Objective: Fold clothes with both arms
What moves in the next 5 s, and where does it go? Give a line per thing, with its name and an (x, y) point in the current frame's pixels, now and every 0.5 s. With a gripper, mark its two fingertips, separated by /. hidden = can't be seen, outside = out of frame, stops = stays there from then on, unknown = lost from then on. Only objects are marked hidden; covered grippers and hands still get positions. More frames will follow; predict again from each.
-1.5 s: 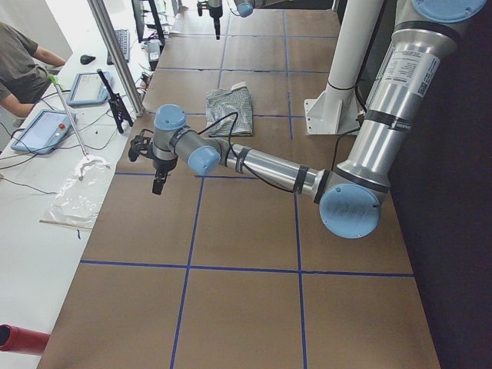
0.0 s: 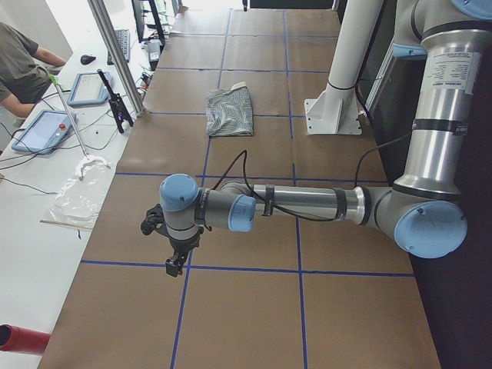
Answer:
robot's left gripper: (179, 272)/(195, 247) (186, 273)/(199, 247) (187, 272)/(198, 246) stops

